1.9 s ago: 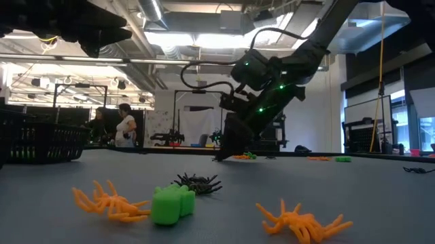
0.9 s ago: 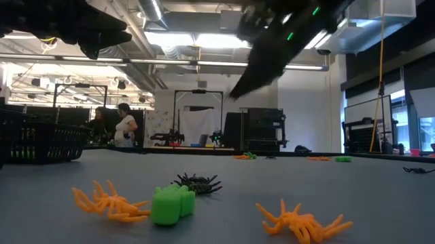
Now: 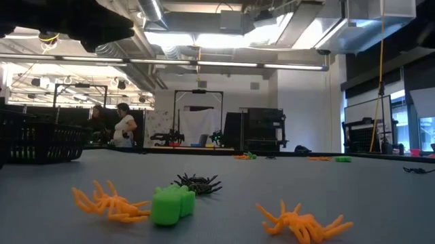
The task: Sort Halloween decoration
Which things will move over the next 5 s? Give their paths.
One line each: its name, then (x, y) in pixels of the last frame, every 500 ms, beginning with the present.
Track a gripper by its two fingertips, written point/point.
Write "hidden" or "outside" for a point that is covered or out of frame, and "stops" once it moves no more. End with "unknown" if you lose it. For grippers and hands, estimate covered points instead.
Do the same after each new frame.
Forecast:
black toy spider: (419, 170) (419, 170) (419, 170) (415, 170) (405, 168) (386, 132) hidden hidden hidden hidden hidden
robot's left gripper: (134, 32)/(133, 24) (136, 29)/(135, 20) (138, 31)/(136, 21) (138, 28)/(136, 18) (138, 29)/(135, 19) (140, 32)/(137, 22) (139, 34)/(136, 24) (139, 38)/(136, 28) (140, 38)/(138, 28) (140, 42)/(138, 33) (140, 44)/(139, 35)
robot's right gripper: outside outside (396, 112)/(399, 114) (422, 162)/(427, 157) (429, 185)/(432, 181) (386, 138)/(386, 138) outside outside (368, 90)/(373, 88) (326, 128)/(334, 126) (332, 151)/(343, 151)

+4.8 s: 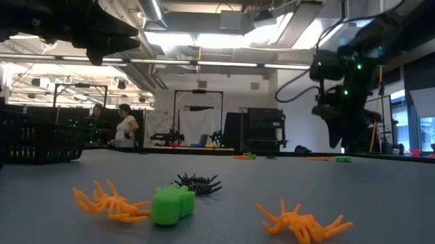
green rubber toy: (346, 159) (337, 150) (327, 142) (318, 133) (287, 142) (288, 165) (292, 166) (297, 166) (306, 167) (310, 167) (280, 132)
green rubber toy: (340, 159) (330, 150) (320, 142) (310, 133) (276, 141) (275, 164) stops
robot's left gripper: (140, 43)/(138, 33) (140, 45)/(139, 35) (140, 45)/(139, 36) (140, 47)/(139, 38) (143, 53)/(142, 44) stops
robot's right gripper: (331, 146)/(341, 146) (337, 161)/(348, 160) (344, 161)/(347, 160) (311, 130)/(313, 132) (278, 151)/(282, 153) (279, 167)/(285, 170) (294, 165)/(294, 168) (281, 155)/(283, 154) (298, 175)/(295, 173) (301, 176)/(299, 174) (283, 160)/(283, 160)

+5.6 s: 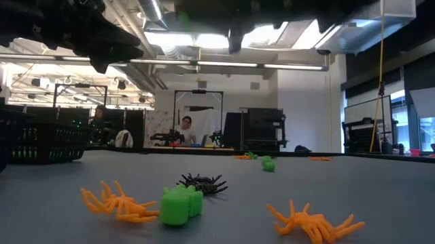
green rubber toy: (182, 18) (166, 8) (165, 8) (165, 13) (164, 19) (119, 46) (56, 77) hidden hidden hidden hidden
robot's left gripper: (143, 52)/(140, 43) (153, 32)/(145, 19) (178, 40)/(172, 23) (182, 31)/(175, 12) (178, 32)/(178, 31) (149, 76)/(149, 76) (42, 98)/(41, 97) (33, 99)/(30, 97) stops
robot's right gripper: (176, 8)/(176, 12) outside/(164, 3) outside/(161, 1) (159, 6)/(160, 9) (159, 6)/(160, 9) outside/(165, 8) outside/(166, 12) outside/(166, 20) (159, 9)/(168, 29) (174, 50)/(184, 68) (256, 129)/(265, 135)

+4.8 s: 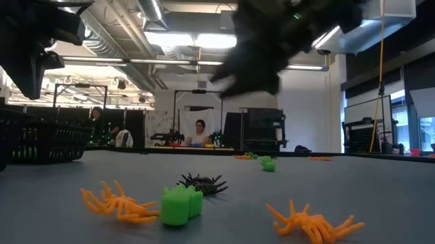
green rubber toy: (268, 164) (268, 164) (268, 164) (264, 162) (207, 104) (169, 65) (163, 52) stops
robot's left gripper: (33, 99)/(30, 97) (33, 99)/(30, 97) (34, 98)/(31, 97) (35, 98)/(32, 96) (35, 98)/(32, 96) (120, 71)/(121, 69) (138, 33)/(135, 28) (154, 48)/(152, 44) (157, 48)/(155, 44) stops
robot's right gripper: (212, 85)/(221, 100) (265, 140)/(280, 143) (261, 169)/(277, 170) (269, 174)/(272, 174) (222, 135)/(223, 135) (170, 71)/(171, 72) (165, 60)/(166, 62) (163, 56)/(165, 59) stops

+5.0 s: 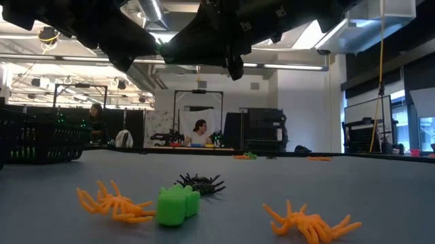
robot's left gripper: (159, 50)/(155, 44) (161, 53)/(153, 39) (164, 46)/(156, 30) (159, 39)/(156, 33) (148, 60)/(148, 60) (128, 46)/(128, 46) (148, 46)/(148, 46) (159, 58)/(155, 51) (163, 54)/(155, 43) (172, 72)/(166, 63) (167, 53)/(160, 43)

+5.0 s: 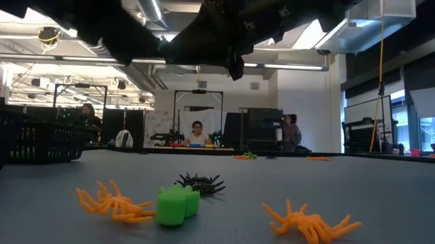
green rubber toy: (164, 48) (163, 51) (164, 52) (155, 59) (140, 69) (124, 79) (70, 95) (37, 104) stops
robot's left gripper: (167, 53)/(160, 43) (170, 44)/(165, 34) (171, 55)/(166, 46) (170, 52)/(168, 50) (170, 52)/(170, 52) (130, 75)/(130, 75) (43, 102)/(41, 101) stops
robot's right gripper: (164, 60)/(166, 63) (164, 60)/(166, 63) (164, 60)/(166, 63) (164, 61)/(166, 63) (166, 63)/(170, 67) (165, 65)/(179, 81) (164, 64)/(179, 80) (166, 66)/(181, 80) (170, 68)/(185, 80) stops

